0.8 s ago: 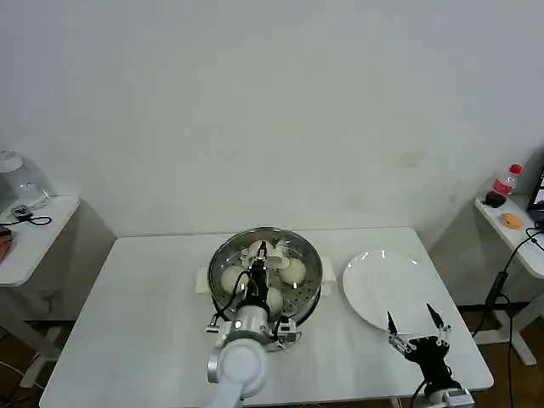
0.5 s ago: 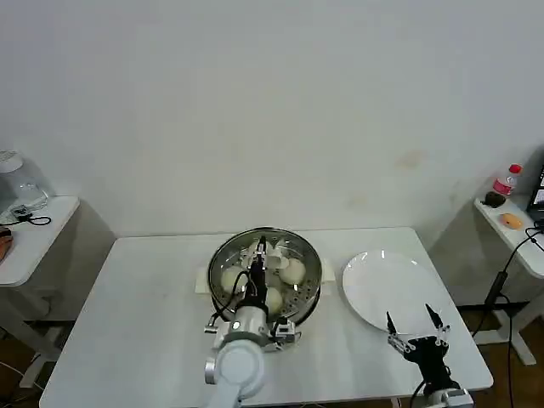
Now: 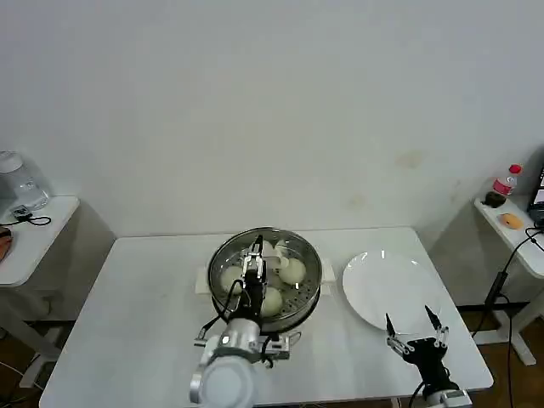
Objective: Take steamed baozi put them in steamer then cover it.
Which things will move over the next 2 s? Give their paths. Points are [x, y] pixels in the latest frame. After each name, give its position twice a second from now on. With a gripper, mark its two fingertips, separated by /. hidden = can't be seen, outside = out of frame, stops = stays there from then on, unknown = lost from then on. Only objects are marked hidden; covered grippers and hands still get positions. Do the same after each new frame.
robot's left gripper: [268, 240]/[271, 261] [242, 252]/[256, 274] [155, 276]/[196, 284] [126, 330]/[165, 327] [123, 347]/[162, 341]
robot's right gripper: [389, 310]/[423, 303] [390, 312]/[423, 305] [378, 313]/[410, 305] [360, 324]/[391, 314] [351, 332]/[381, 321]

